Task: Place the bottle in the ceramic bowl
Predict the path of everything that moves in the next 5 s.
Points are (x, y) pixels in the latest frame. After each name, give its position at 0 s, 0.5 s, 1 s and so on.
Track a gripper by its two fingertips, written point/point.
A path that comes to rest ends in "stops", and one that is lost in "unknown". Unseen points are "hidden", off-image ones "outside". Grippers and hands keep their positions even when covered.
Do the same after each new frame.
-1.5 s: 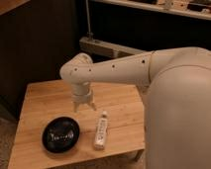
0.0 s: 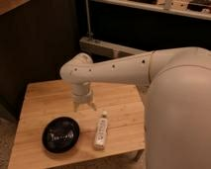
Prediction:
plastic bottle with white label: (102, 132) (102, 132) (102, 132) (102, 132) (102, 132) (101, 131) (101, 131) (95, 126) (83, 118) (66, 115) (56, 118)
robot's right gripper: (75, 110)/(95, 108) (75, 110)/(95, 108) (83, 108)/(103, 108) (90, 114)/(109, 117) (91, 120)/(109, 124) (90, 127)/(108, 130) (95, 130)/(102, 131) (97, 128)/(99, 128) (87, 118)/(89, 118) (65, 113)/(68, 112) (46, 121)/(57, 114)

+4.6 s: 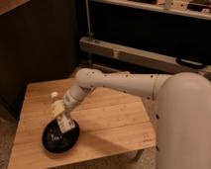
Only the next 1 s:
plastic bottle with white label: (62, 115) (55, 119) (59, 125)
robot's right gripper: (62, 113)/(66, 112) (45, 122)/(58, 114) (45, 124)/(59, 114)

